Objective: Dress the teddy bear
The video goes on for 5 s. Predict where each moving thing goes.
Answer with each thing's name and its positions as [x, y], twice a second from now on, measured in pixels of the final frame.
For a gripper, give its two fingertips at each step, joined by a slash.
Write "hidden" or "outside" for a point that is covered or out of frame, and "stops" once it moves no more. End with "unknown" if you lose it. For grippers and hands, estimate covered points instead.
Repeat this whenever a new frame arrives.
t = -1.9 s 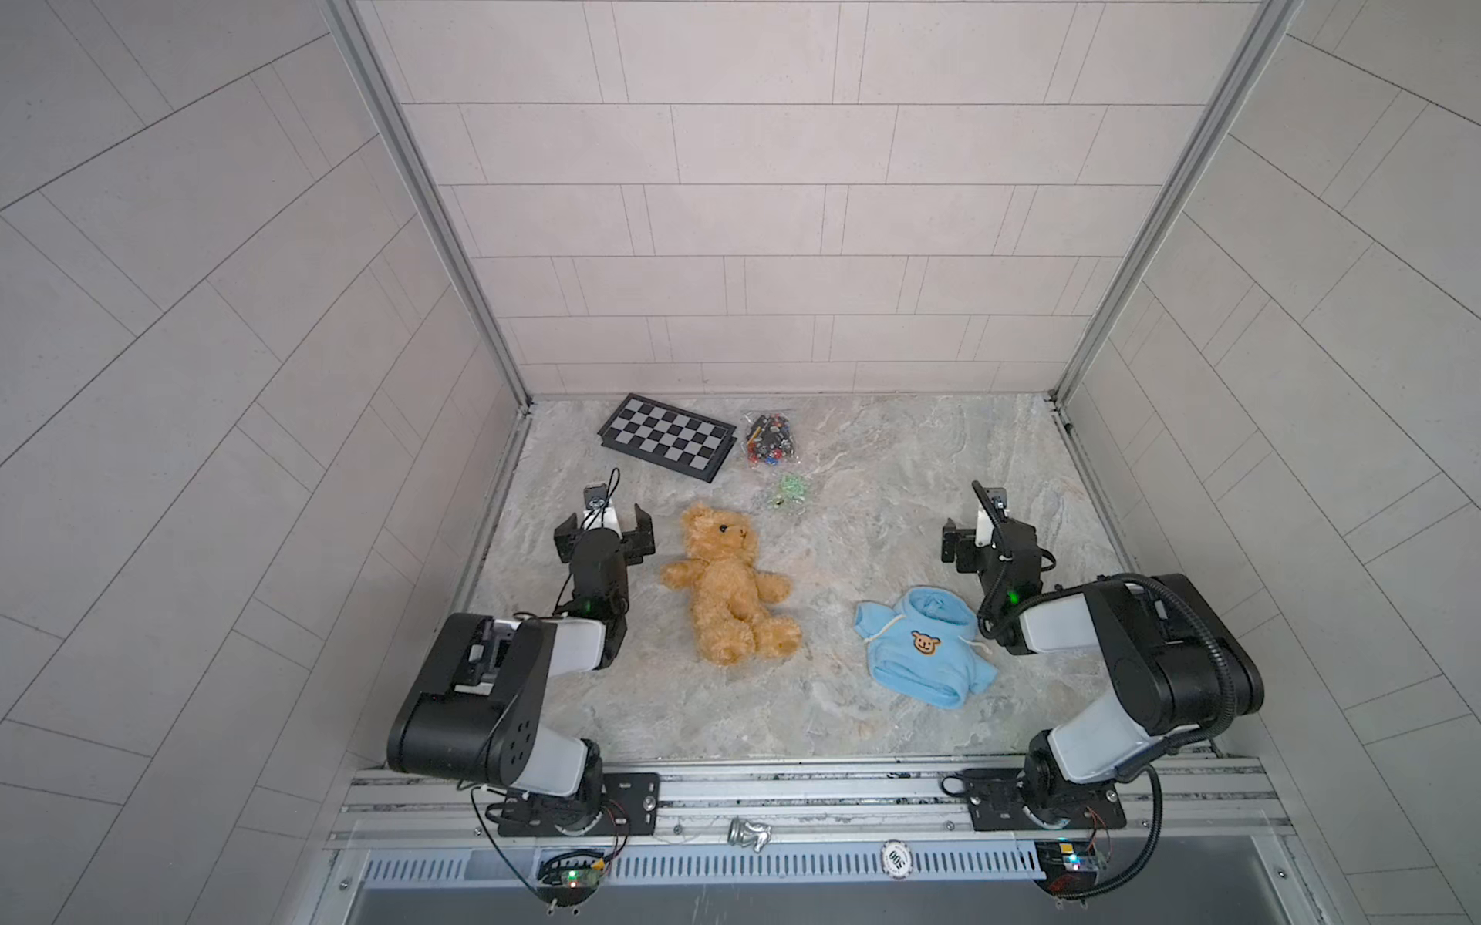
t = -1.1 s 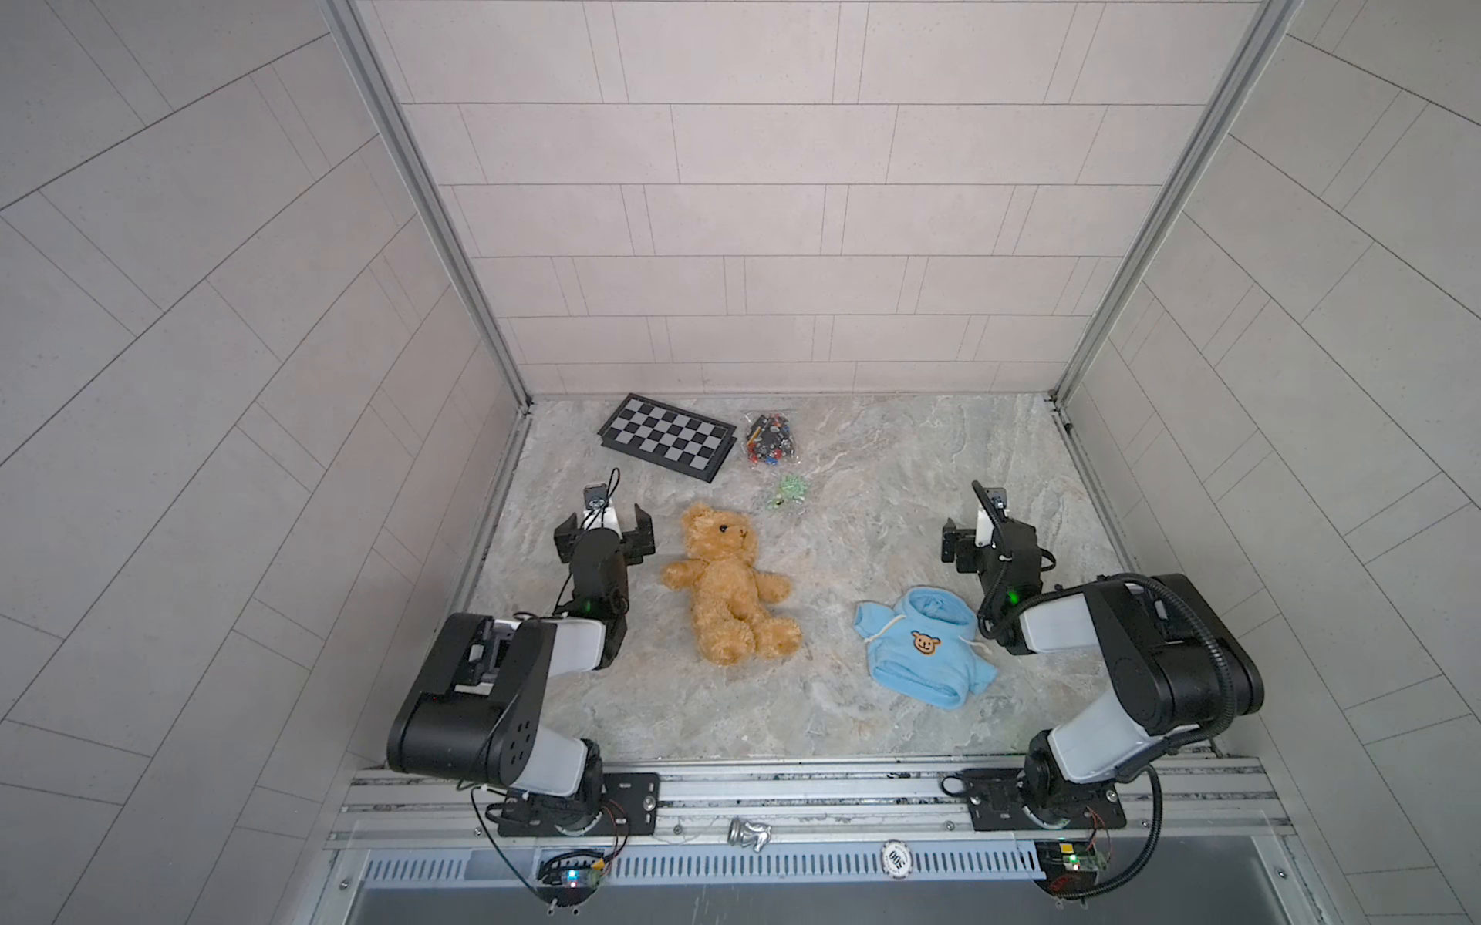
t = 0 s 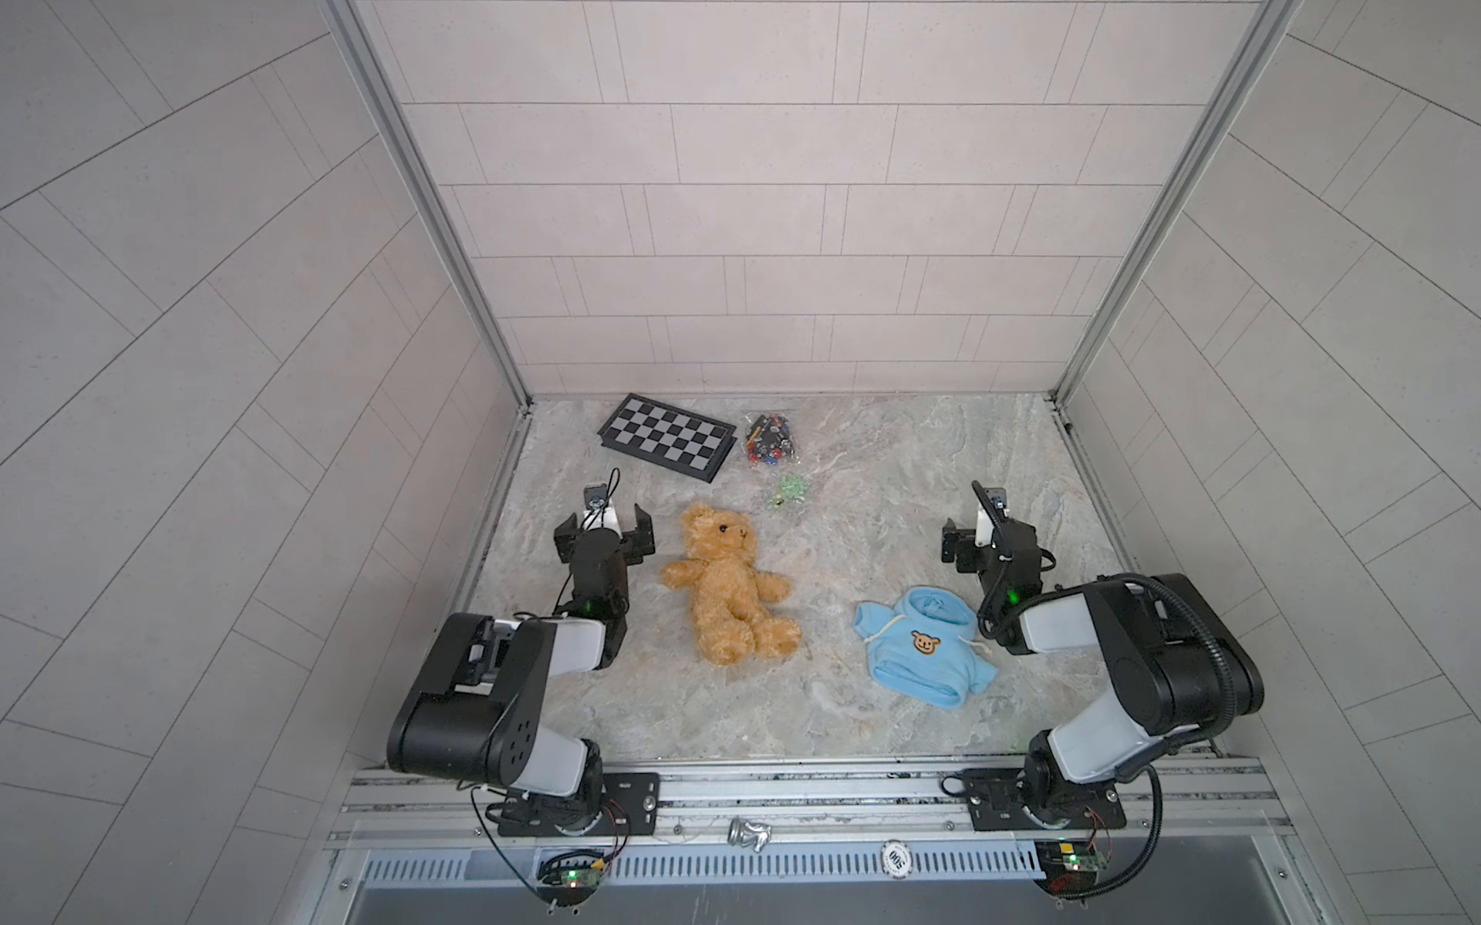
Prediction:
brown teddy bear: [731, 585] [731, 585] [731, 585] [723, 580] [726, 585] [748, 606] [755, 613] [740, 605] [725, 595] [723, 601] [727, 615]
light blue hoodie: [926, 645] [926, 645] [926, 645] [926, 645] [926, 645] [926, 645] [926, 645] [924, 645] [917, 644] [904, 631] [890, 617]
left gripper: [567, 518]/[639, 506] [555, 504]/[629, 488] [700, 527]/[716, 563] [725, 553]/[745, 581] [728, 576]/[759, 594] [744, 592]/[769, 621] [750, 597]/[775, 629] [725, 595]/[751, 624] [705, 590]/[730, 619] [705, 594]/[731, 624] [717, 597]/[744, 627]
right gripper: [949, 523]/[1014, 523] [960, 506]/[1027, 509] [924, 530]/[941, 561] [901, 559]/[913, 595] [887, 579]/[904, 614] [883, 580]/[901, 616] [884, 593]/[906, 630] [881, 628]/[901, 665] [866, 634]/[884, 669] [853, 608]/[871, 641] [852, 586]/[869, 617]

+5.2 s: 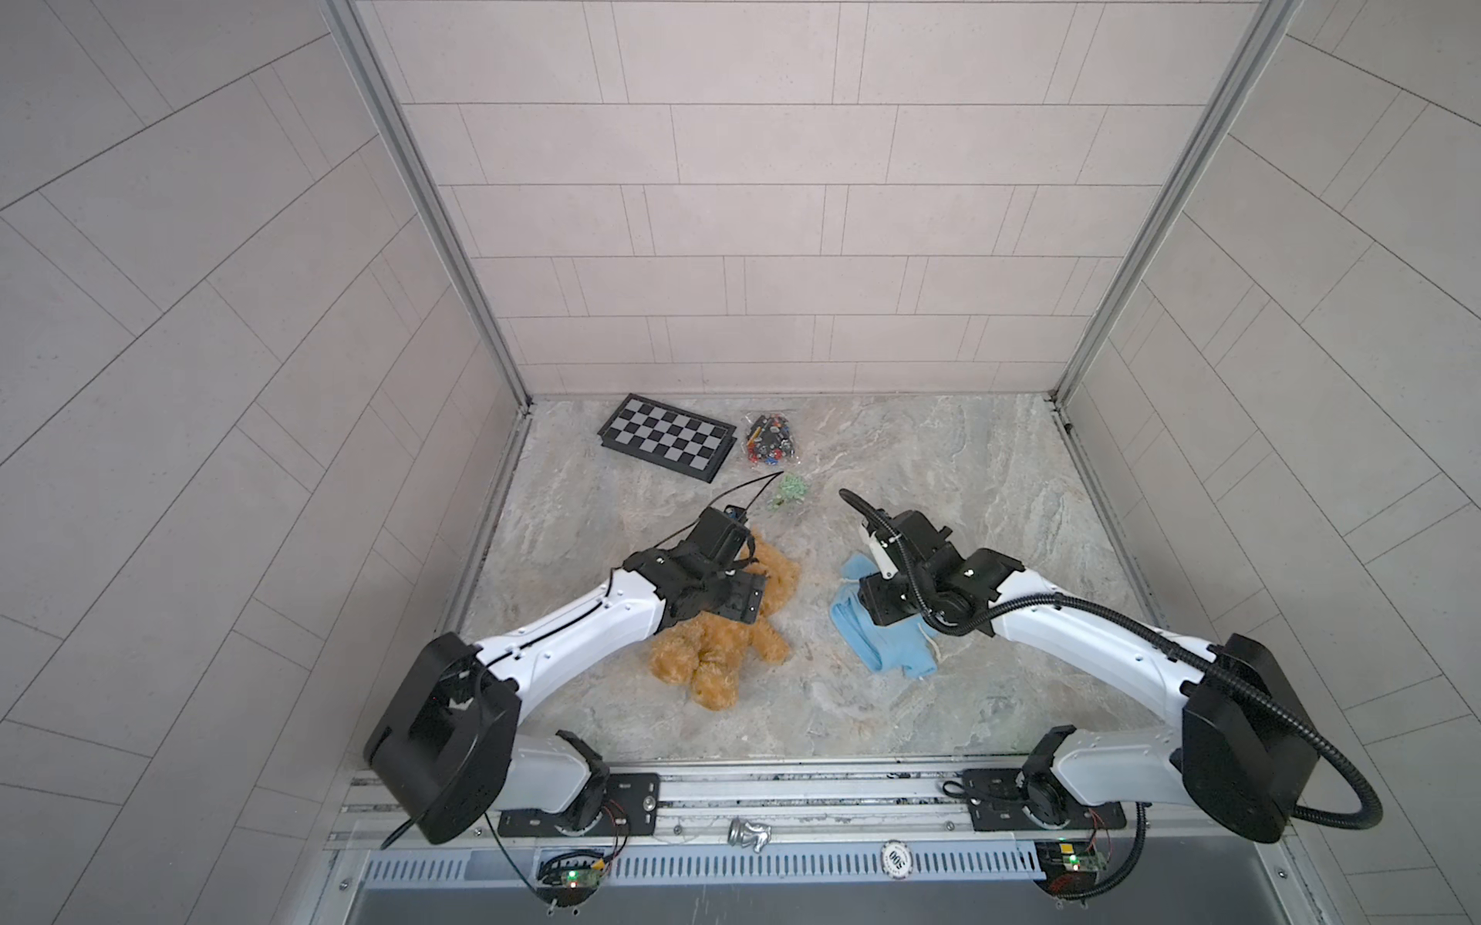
brown teddy bear: [727, 620] [732, 615] [737, 617] [743, 625] [753, 640] [754, 647] [753, 648] [747, 653] [747, 659] [764, 663] [775, 650]
light blue hoodie: [889, 617] [889, 620] [889, 620] [890, 618] [885, 610] [879, 611] [879, 613] [877, 611] [873, 610] [863, 606] [855, 609]
left gripper: [727, 590]/[754, 617] [732, 595]/[757, 621] [723, 601]/[747, 629] [720, 612]/[745, 641] [731, 630]/[752, 663] [731, 636]/[752, 671] [730, 637]/[751, 672] [724, 643]/[745, 676] [724, 649]/[745, 682] [746, 654]/[763, 686] [760, 640]/[774, 673]
right gripper: [863, 592]/[882, 624] [861, 616]/[879, 648] [860, 619]/[879, 651] [860, 622]/[878, 655] [864, 612]/[880, 647] [857, 610]/[873, 647] [851, 609]/[867, 646] [847, 604]/[862, 639] [845, 598]/[859, 632] [842, 592]/[856, 627] [836, 590]/[851, 623]

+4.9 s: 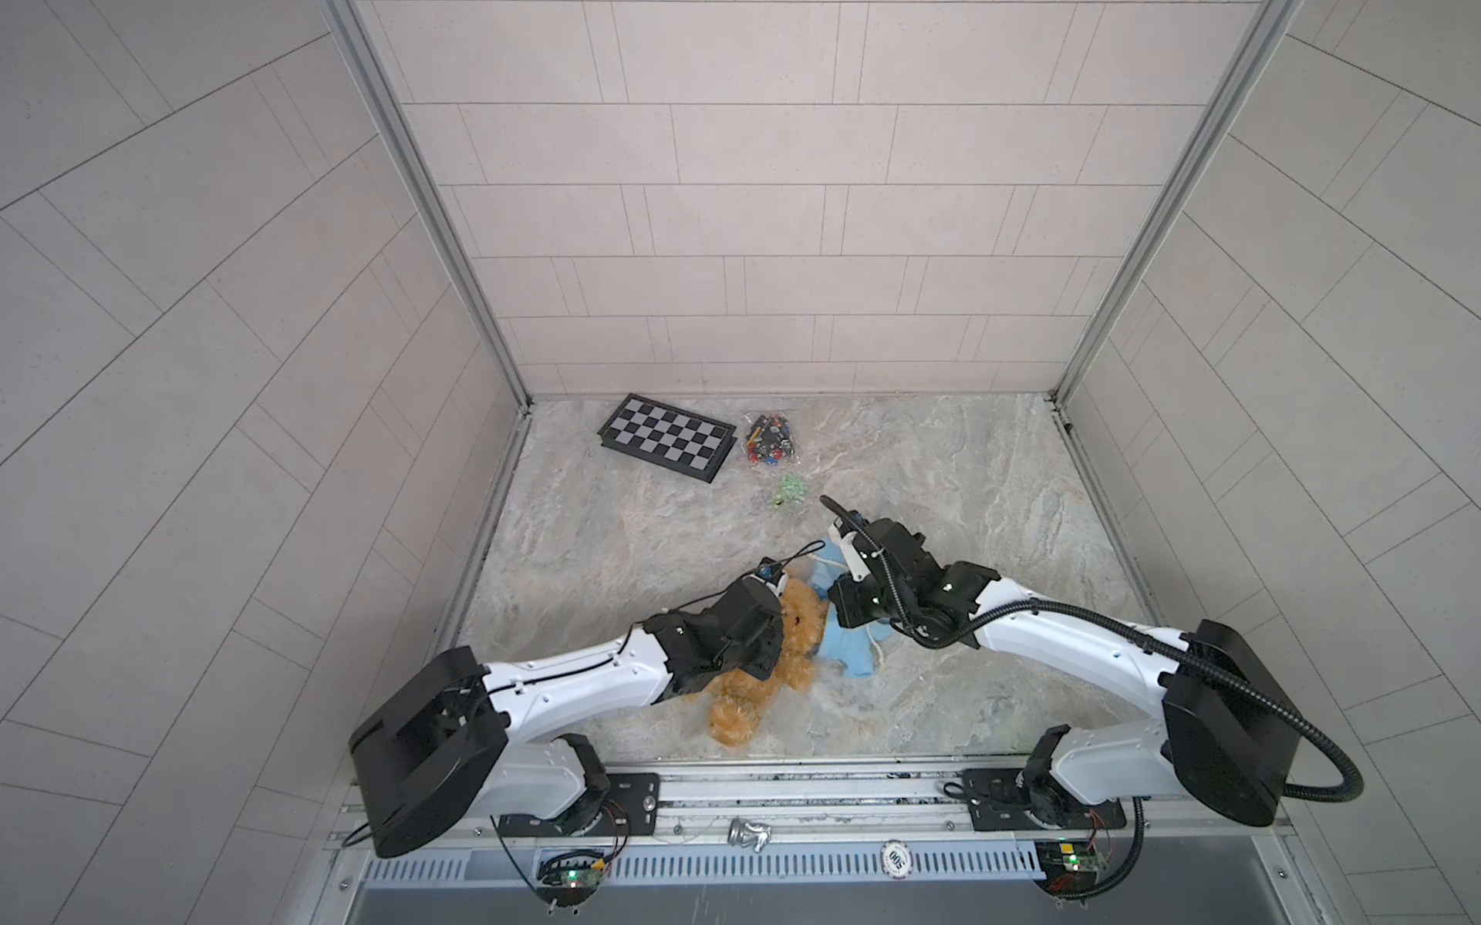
light blue hoodie: [854, 608] [860, 613] [861, 612] [858, 608] [845, 597] [834, 588] [824, 580] [819, 599] [819, 605] [827, 602] [831, 602]
left gripper: [757, 643]/[771, 675] [774, 630]/[786, 662] [776, 628]/[788, 660] [775, 628]/[787, 661] [764, 635]/[775, 669] [758, 638]/[769, 670] [754, 641]/[764, 668] [749, 642]/[755, 672] [753, 634]/[756, 661] [779, 587]/[776, 604] [798, 577]/[794, 589]
right gripper: [831, 592]/[845, 627] [859, 581]/[875, 609] [867, 590]/[880, 619] [868, 597]/[877, 626] [845, 589]/[854, 613] [831, 580]/[841, 606] [819, 571]/[831, 601] [818, 584]/[832, 616] [821, 592]/[837, 624] [828, 602]/[844, 631] [831, 607]/[847, 634]

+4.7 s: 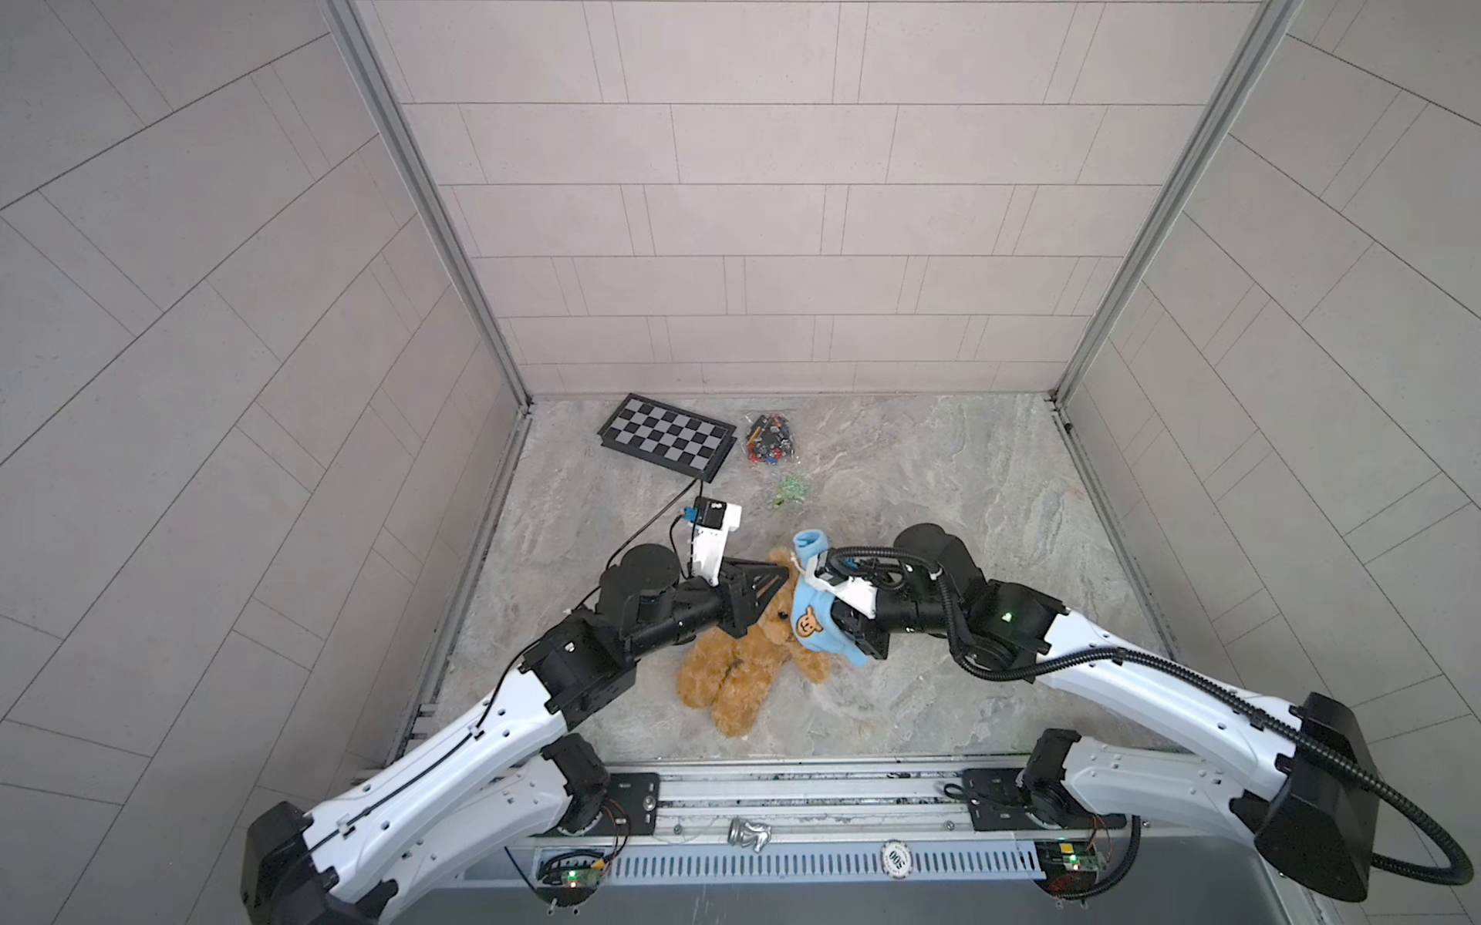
brown teddy bear: [759, 641] [756, 639] [755, 638] [758, 638] [764, 642] [775, 658] [787, 676] [788, 678] [794, 675] [799, 652] [794, 621]
light blue hoodie: [831, 601] [831, 603] [831, 604] [833, 602] [827, 598] [807, 598] [801, 609] [802, 610] [802, 606] [803, 584] [803, 557]
left gripper: [789, 569]/[784, 580] [805, 583]/[800, 595] [817, 595]/[813, 606] [813, 593]/[810, 604] [786, 578]/[787, 589] [755, 571]/[751, 583] [745, 590]/[743, 602] [747, 597]/[745, 608] [758, 609]/[755, 623] [773, 598]/[771, 615] [785, 583]/[782, 598]
right gripper: [831, 606]/[847, 634] [831, 607]/[847, 635] [831, 609]/[847, 636] [833, 611]/[849, 637] [826, 609]/[848, 638] [810, 603]/[847, 641] [824, 623]/[854, 650] [823, 623]/[853, 652] [819, 615]/[852, 647] [820, 590]/[850, 628] [822, 564]/[847, 604]

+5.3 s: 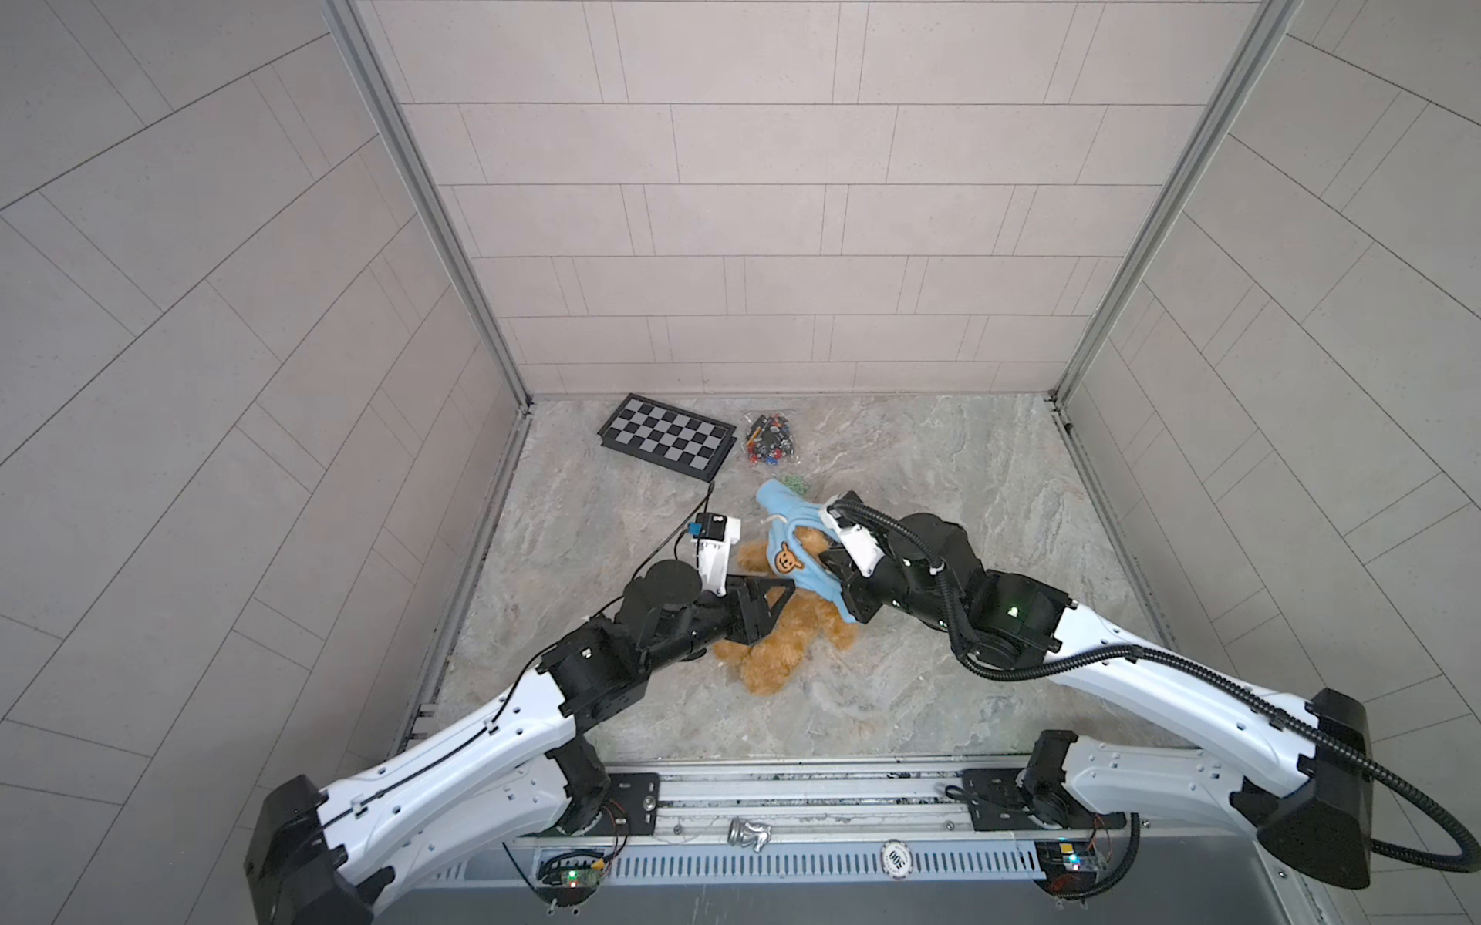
brown teddy bear: [791, 601] [789, 600] [790, 617] [791, 638] [786, 636] [785, 649] [782, 661] [787, 682] [789, 691] [761, 632] [757, 583]
light blue hoodie: [808, 546] [810, 548] [811, 560] [815, 583] [814, 586] [809, 601] [805, 610] [798, 627] [803, 638] [785, 583] [789, 543]
left gripper: [796, 580]/[791, 594] [798, 568]/[794, 582] [796, 591]/[791, 606] [789, 622]/[784, 638] [781, 610]/[777, 628] [776, 583]/[774, 598] [764, 564]/[759, 578] [738, 573]/[736, 585] [743, 592]/[740, 604] [761, 565]/[754, 585] [800, 599]/[796, 616]
right gripper: [824, 557]/[847, 599] [819, 558]/[845, 601] [822, 567]/[847, 608] [828, 581]/[852, 620] [825, 585]/[854, 624] [820, 599]/[854, 632] [817, 608]/[856, 641] [819, 631]/[856, 659] [828, 641]/[865, 671] [794, 582]/[824, 621] [797, 542]/[815, 588]

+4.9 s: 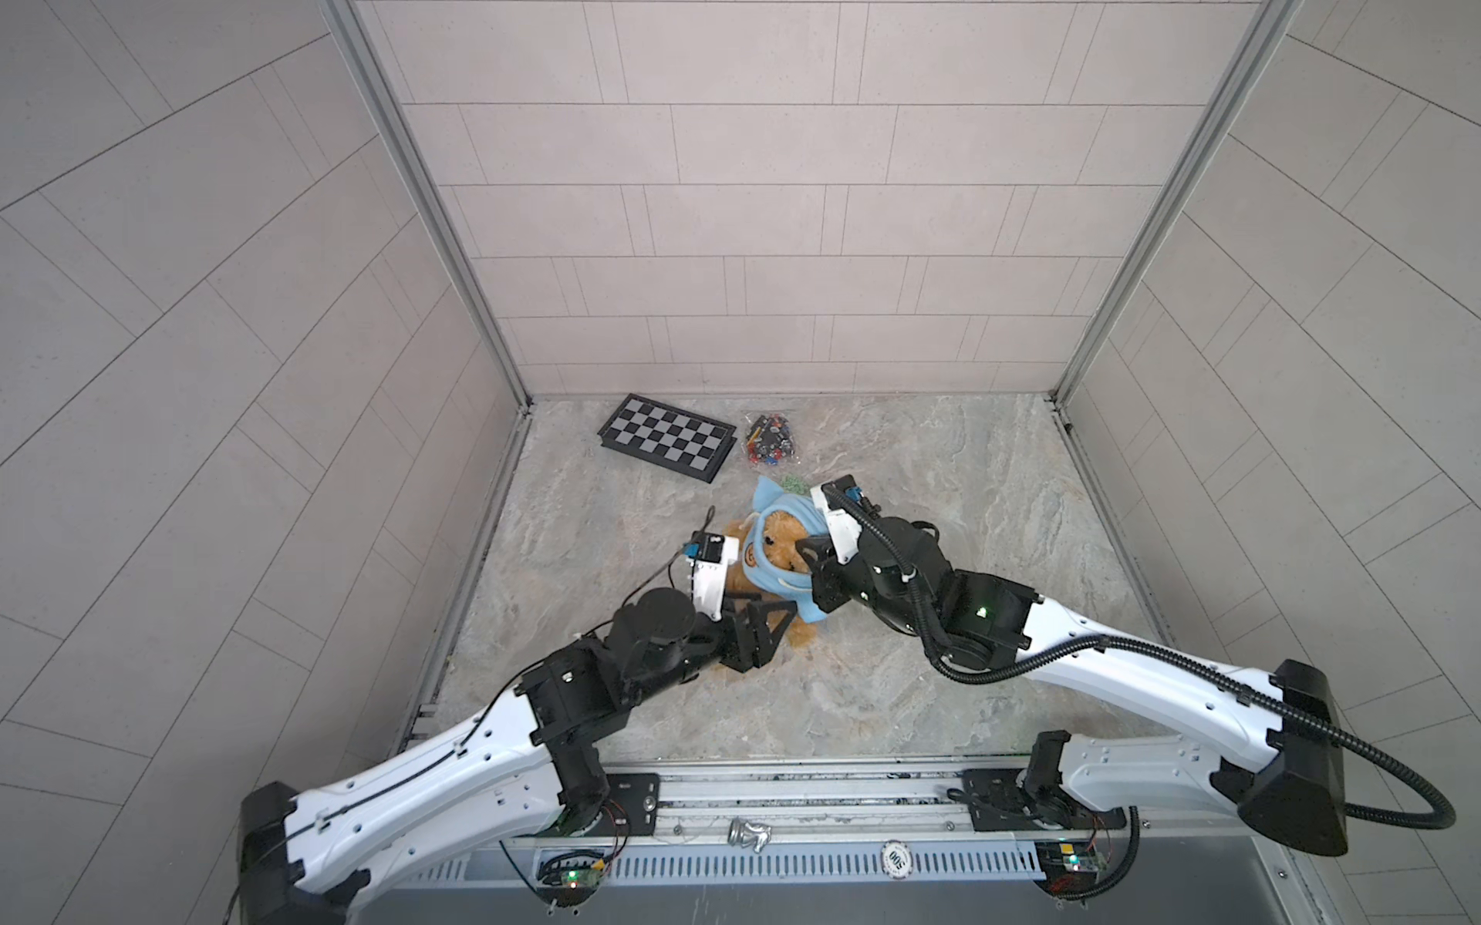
brown teddy bear: [759, 587] [750, 564] [753, 556] [757, 543] [769, 538] [782, 533] [788, 560] [785, 636] [787, 665] [785, 666] [775, 660]
light blue hoodie: [787, 546] [798, 534] [805, 531] [810, 530] [819, 527] [828, 524] [824, 543] [801, 594] [799, 612] [798, 611] [785, 606]
left gripper: [796, 604]/[791, 620] [815, 580]/[812, 599] [815, 589]/[814, 608] [791, 590]/[794, 608] [799, 595]/[800, 612] [807, 600]/[806, 615] [806, 591]/[803, 605] [790, 559]/[786, 573] [778, 566]/[775, 579] [763, 580]/[760, 591] [739, 571]/[735, 583]
right gripper: [796, 543]/[815, 590] [803, 536]/[817, 583] [808, 535]/[824, 572] [817, 536]/[828, 555] [827, 528]/[836, 544] [836, 520]/[844, 534] [836, 536]/[846, 551] [820, 589]/[838, 609] [818, 613]/[839, 635] [818, 622]/[837, 642] [809, 626]/[823, 647]

